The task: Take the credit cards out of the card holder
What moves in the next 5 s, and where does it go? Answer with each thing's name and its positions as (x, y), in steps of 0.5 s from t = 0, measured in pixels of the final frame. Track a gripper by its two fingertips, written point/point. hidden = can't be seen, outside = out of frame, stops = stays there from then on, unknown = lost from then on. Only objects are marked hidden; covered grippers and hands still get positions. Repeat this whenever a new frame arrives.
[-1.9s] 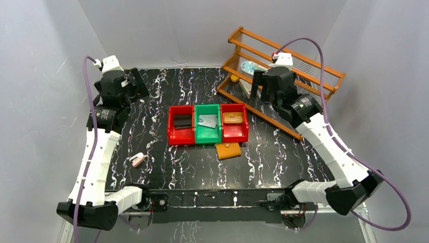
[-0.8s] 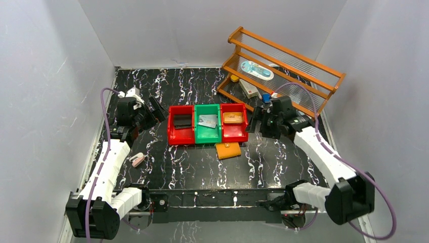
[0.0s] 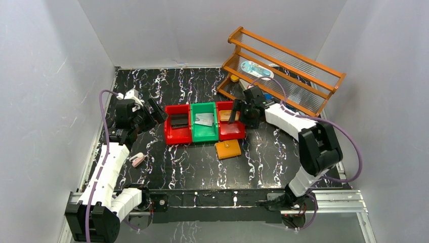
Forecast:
orange card holder: (228, 149) (228, 149) (225, 151) (215, 159) (208, 164) (208, 164) (212, 166) stops
row of red and green bins: (204, 123) (199, 120) (196, 119) stops
left gripper: (164, 121)/(151, 99) (166, 122)/(153, 101) (170, 123)/(155, 102) (175, 123)/(160, 103) (179, 123)/(162, 104) (176, 123)/(157, 103) (181, 133)/(162, 114) (187, 146)/(170, 129) (190, 151)/(173, 133) (193, 155)/(176, 136) (196, 160)/(180, 140)
right gripper: (230, 122)/(245, 127) (232, 129)/(245, 134) (228, 138)/(241, 141) (216, 149)/(229, 148) (206, 157)/(219, 155) (203, 159)/(214, 158) (209, 162)/(217, 161) (217, 165)/(222, 164) (217, 166)/(221, 165) stops

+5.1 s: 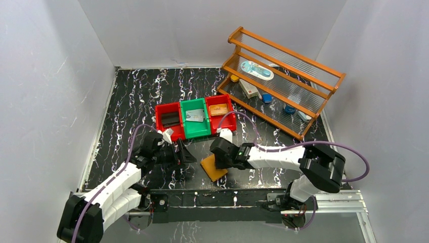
orange card holder: (214, 168) (205, 166) (207, 165) (207, 165) (207, 165) (202, 165) (201, 165) (207, 164) stops
left gripper: (196, 160)/(180, 140) (200, 167)/(187, 145) (202, 168)/(189, 145) (198, 163)/(186, 141) (194, 155)/(180, 135) (188, 152)/(175, 133) (190, 153)/(176, 134) (204, 158)/(191, 136) (203, 155)/(191, 133) (205, 159)/(193, 135) (206, 161)/(196, 138)
right gripper: (216, 168)/(221, 167) (210, 168)/(215, 170) (216, 166)/(221, 168) (217, 164)/(221, 165) (215, 161)/(219, 163) (207, 159)/(211, 160) (208, 160)/(211, 162) (227, 165)/(230, 168) (227, 167)/(230, 169) (225, 167)/(228, 169) (223, 167)/(226, 169)

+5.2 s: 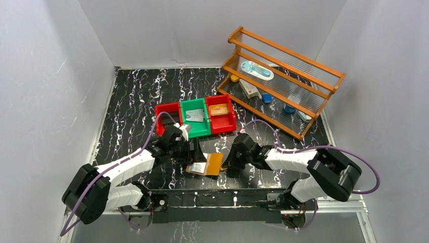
left gripper: (206, 162)/(197, 139) (210, 162)/(201, 138) (212, 163)/(203, 140) (211, 163)/(203, 139) (211, 163)/(202, 139) (210, 163)/(202, 139) (209, 161)/(201, 137) (208, 161)/(202, 137) (210, 164)/(204, 139) (214, 165)/(207, 139) (217, 165)/(210, 140)

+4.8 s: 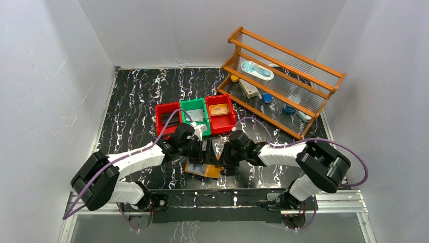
left gripper: (217, 164)/(210, 139) (218, 166)/(210, 141) (218, 168)/(211, 143) (218, 169)/(211, 145) (209, 165)/(205, 142) (206, 165)/(204, 142) (206, 166)/(204, 142) (207, 165)/(203, 141) (206, 163)/(202, 139) (204, 161)/(201, 138) (204, 160)/(199, 137)
right gripper: (217, 166)/(222, 168) (217, 166)/(222, 168) (217, 166)/(222, 168) (218, 165)/(223, 168) (217, 165)/(223, 167) (217, 165)/(223, 167) (217, 165)/(223, 167) (217, 164)/(224, 166) (220, 162)/(227, 165) (222, 160)/(230, 163) (220, 156)/(228, 160)

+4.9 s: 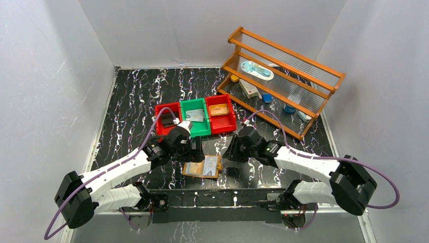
gold credit card: (196, 165) (197, 165) (197, 165) (198, 165) (198, 165) (201, 166) (203, 166) (204, 166) (204, 166) (204, 166) (209, 161)
left gripper: (204, 160)/(200, 138) (202, 161)/(197, 138) (199, 163)/(192, 140) (197, 166)/(190, 143) (196, 168)/(190, 144) (196, 168)/(190, 144) (200, 166)/(193, 142) (204, 164)/(196, 140) (204, 166)/(196, 141) (204, 166)/(195, 142) (201, 165)/(192, 141)
right gripper: (223, 157)/(231, 161) (213, 158)/(221, 161) (204, 163)/(209, 165) (201, 164)/(205, 166) (202, 164)/(204, 166) (204, 165)/(207, 166) (206, 165)/(209, 167) (208, 166)/(210, 168) (207, 166)/(209, 168) (205, 165)/(207, 167) (210, 160)/(212, 162)

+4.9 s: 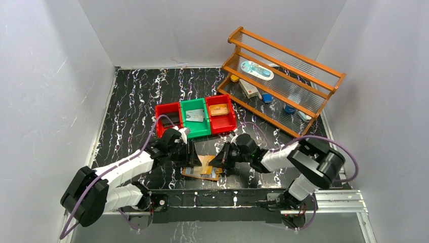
gold credit card: (207, 165) (216, 145) (225, 127) (217, 112) hidden hidden hidden (219, 110) stops
left gripper: (202, 166)/(193, 142) (199, 160)/(189, 137) (193, 156)/(184, 136) (185, 155)/(178, 132) (184, 155)/(177, 132) (185, 155)/(177, 132) (185, 155)/(177, 132) (185, 155)/(178, 132) (187, 155)/(180, 132) (192, 155)/(183, 132) (199, 157)/(189, 134)
right gripper: (208, 163)/(210, 165) (218, 144)/(220, 146) (225, 128)/(227, 130) (216, 113)/(218, 115) (213, 111)/(215, 113) (215, 111)/(219, 113) (217, 112)/(223, 113) (219, 113)/(227, 113) (214, 148)/(223, 150) (214, 159)/(221, 160) (214, 166)/(219, 167)

